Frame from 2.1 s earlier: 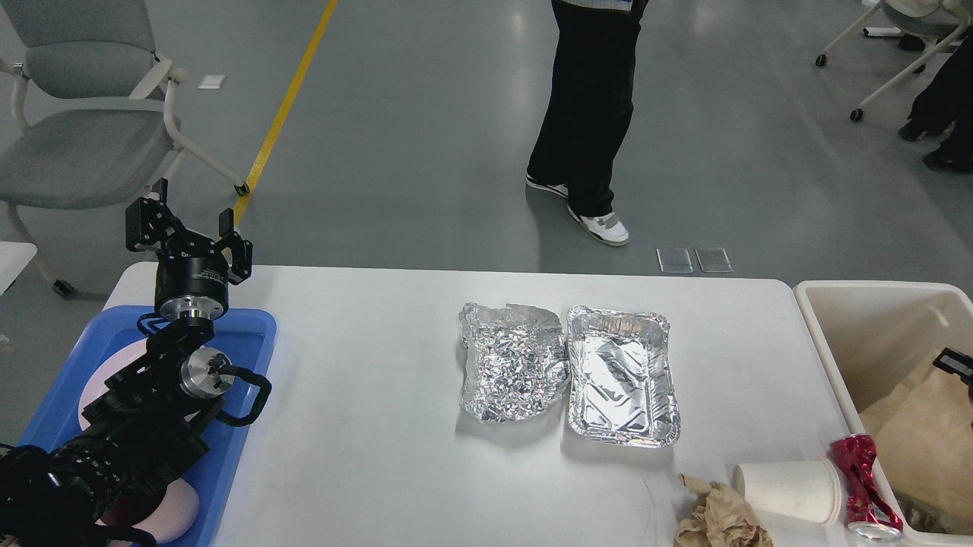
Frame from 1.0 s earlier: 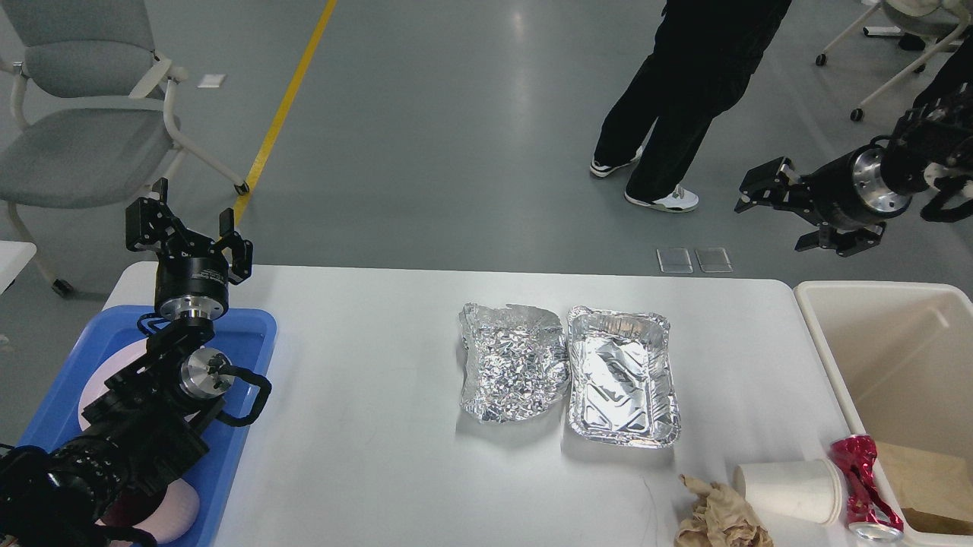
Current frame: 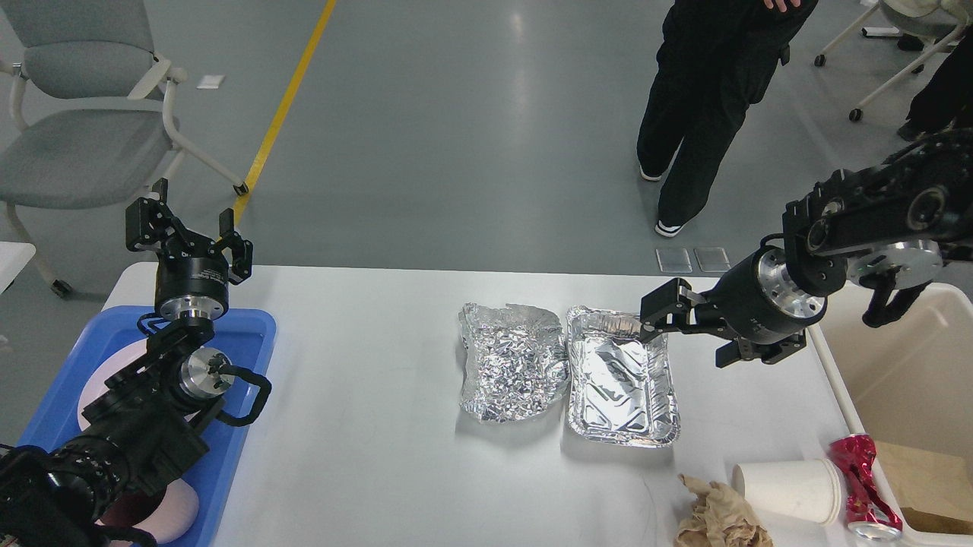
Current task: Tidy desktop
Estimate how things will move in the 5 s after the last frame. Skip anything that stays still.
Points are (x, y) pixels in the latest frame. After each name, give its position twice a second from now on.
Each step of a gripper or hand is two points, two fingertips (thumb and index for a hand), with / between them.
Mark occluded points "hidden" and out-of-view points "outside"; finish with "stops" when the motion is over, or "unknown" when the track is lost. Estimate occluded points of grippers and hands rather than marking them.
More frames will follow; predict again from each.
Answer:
aluminium foil tray: (622, 377) (622, 377) (622, 377) (622, 377) (622, 377) (628, 374) (648, 277) (580, 266) (742, 247) (878, 304) (943, 342)
hand on the right: (768, 6)/(783, 11) (773, 18)/(788, 26) (757, 16)/(770, 23) (723, 6)/(735, 11) (623, 6)/(635, 17) outside outside outside outside outside outside
robot's right gripper: (642, 341)/(712, 362) (652, 387)/(720, 398) (658, 388)/(720, 397) (648, 395)/(705, 402) (663, 399)/(663, 399) (665, 397)/(665, 397) (696, 316)/(696, 316) (633, 293)/(633, 293) (801, 287)/(801, 287) (927, 341)/(927, 341) outside

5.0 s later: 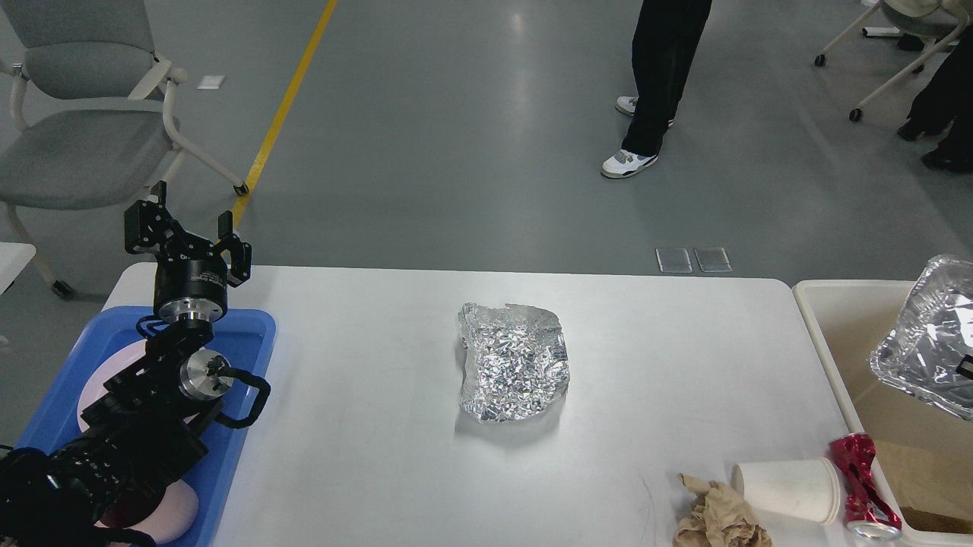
aluminium foil tray: (943, 340) (937, 416) (897, 411) (851, 418) (851, 418) (851, 418) hidden hidden hidden (851, 418) (851, 418)
crumpled aluminium foil sheet: (514, 362) (514, 362) (514, 362) (514, 362) (514, 362) (514, 362) (514, 362) (515, 366) (497, 369) (560, 283) (703, 256)
hand on the left: outside outside outside outside outside outside outside (468, 2)/(464, 5) (494, 29)/(493, 39) (522, 18)/(516, 30) (470, 13)/(467, 29)
hand on the right: outside outside outside outside outside outside outside (614, 15)/(613, 26) (627, 33)/(629, 44) (566, 66)/(562, 78) (475, 27)/(476, 41)
robot's right gripper: outside outside (842, 244)/(901, 272) (669, 330)/(731, 349) (632, 354)/(690, 370) (536, 400)/(592, 412) (528, 399)/(571, 415) (544, 412)/(544, 412) (545, 403)/(545, 403) (631, 304)/(631, 304) (782, 274)/(782, 274)

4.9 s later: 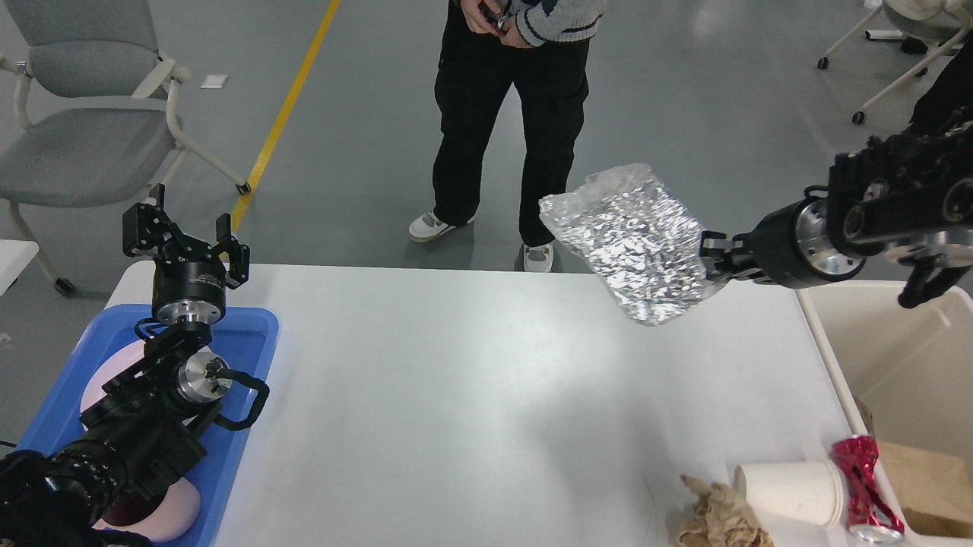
crumpled aluminium foil sheet: (635, 243) (873, 288) (865, 329) (856, 370) (857, 413) (857, 413) (857, 413) (857, 413) (857, 413) hidden hidden
white paper cup: (789, 491) (789, 491) (789, 491) (789, 491) (789, 491) (789, 491) (789, 491) (789, 491) (789, 491) (773, 481) (761, 455)
hand on the left: (499, 15)/(497, 33) (397, 8)/(393, 18) outside outside outside outside outside outside outside outside outside
hand on the right: (503, 27)/(503, 41) (405, 27)/(410, 41) outside outside outside (620, 24)/(626, 41) outside outside outside outside outside
robot's right gripper: (695, 274)/(695, 274) (954, 332)/(954, 332) outside (965, 357)/outside (787, 188)/(842, 221) (647, 340)/(712, 364) (812, 413)/(881, 446) (763, 438)/(807, 501) (764, 458)/(796, 524) (742, 469)/(756, 505) (734, 463)/(734, 463)

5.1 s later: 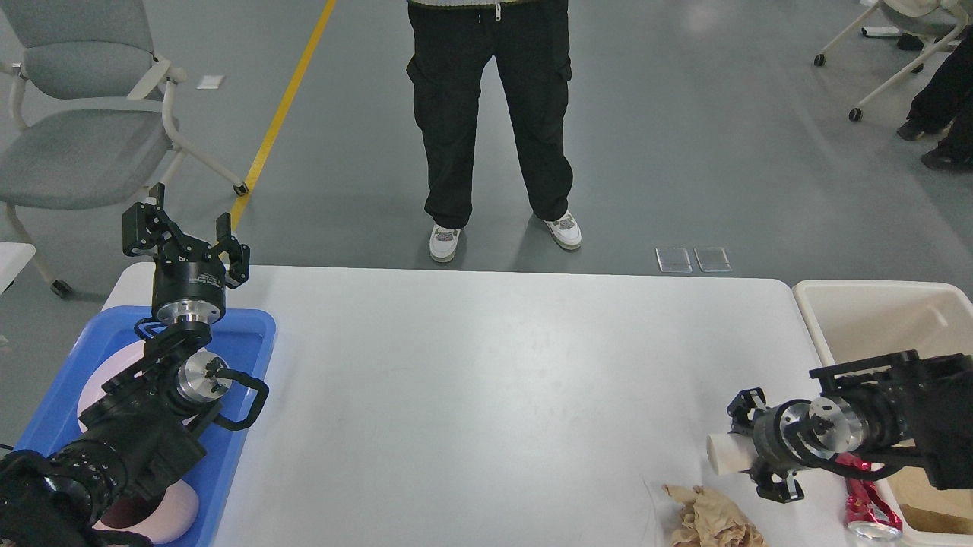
white paper cup: (759, 448) (692, 349) (745, 318) (878, 363) (921, 396) (876, 400) hidden hidden hidden hidden hidden
crushed red can: (864, 488) (864, 488) (864, 488) (864, 488) (864, 488) (864, 488) (864, 488) (864, 488) (864, 488) (855, 482) (842, 470)
robot's right gripper: (731, 449)/(731, 449) (671, 361)/(671, 361) (666, 330)/(666, 330) (912, 342)/(912, 342) (936, 382)/outside (904, 328)/(969, 363) (715, 284)/(766, 320) (744, 381)/(809, 409) (827, 445)/(893, 468) (831, 484)/(847, 489) (837, 480)/(837, 480)

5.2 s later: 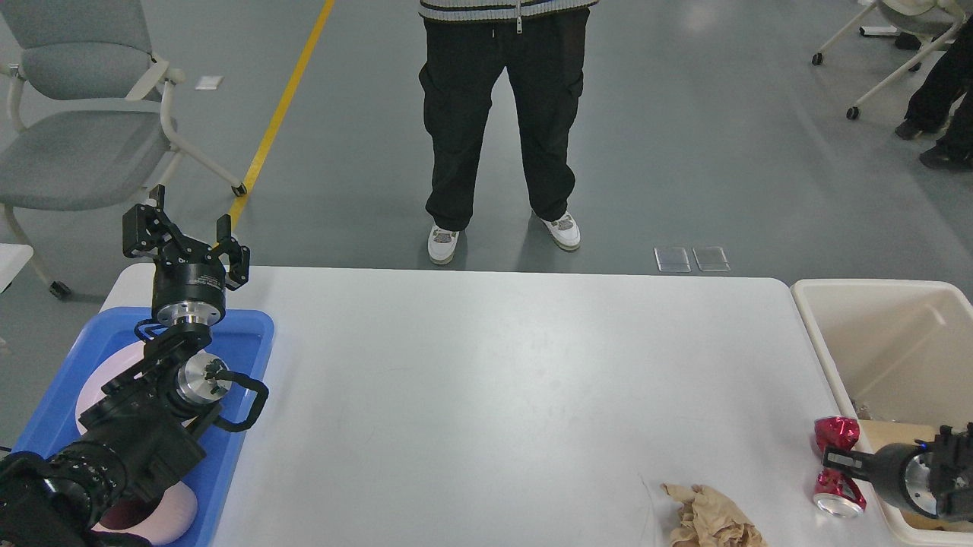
crushed red can: (838, 466) (770, 427) (717, 410) (716, 410) (715, 412) (709, 413) (700, 384) (630, 301) (832, 320) (956, 400) (873, 412)
robot's right gripper: (831, 461)/(831, 461) (729, 349)/(729, 349) (693, 357)/(750, 373) (678, 382)/(733, 399) (678, 414)/(703, 420) (698, 412)/(698, 412) (695, 364)/(695, 364) (610, 302)/(610, 302) (852, 321)/(852, 321) (943, 359)/outside (906, 340)/outside

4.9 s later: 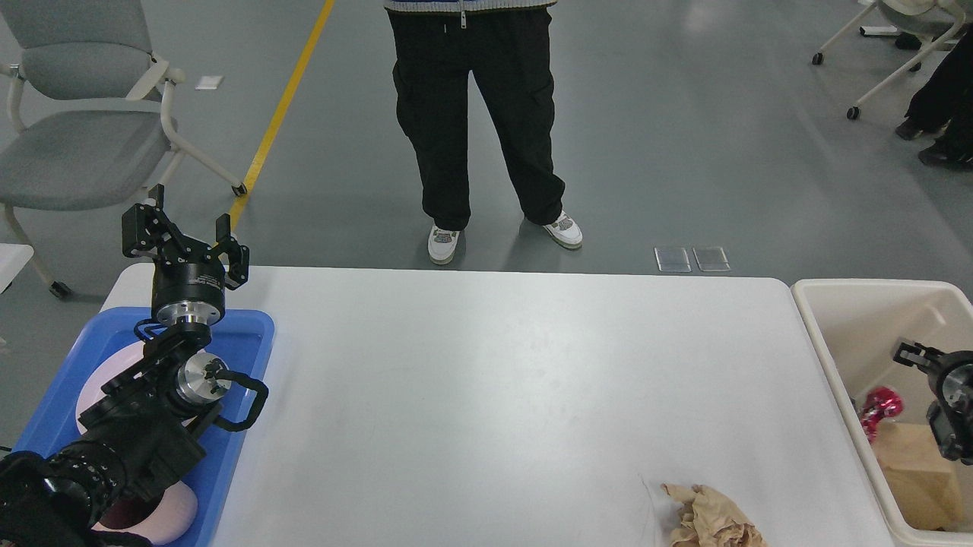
crushed red can: (876, 415) (855, 391) (854, 394) (854, 394) (854, 394) (854, 394) (854, 394) (854, 394) (854, 394) (854, 394) hidden
crumpled brown paper: (715, 521) (715, 521) (715, 521) (714, 521) (700, 518) (664, 516) (656, 498) (650, 498) (631, 496) (638, 469) (677, 419)
robot's right gripper: (916, 349)/outside (817, 264)/(877, 287) (682, 344)/(743, 372) (733, 509)/(801, 545) (710, 507)/(771, 541) (673, 512)/(730, 544) (664, 468)/(718, 501) (639, 451)/(686, 493) (632, 485)/(635, 487) (644, 469)/(644, 469) (677, 334)/(677, 334)

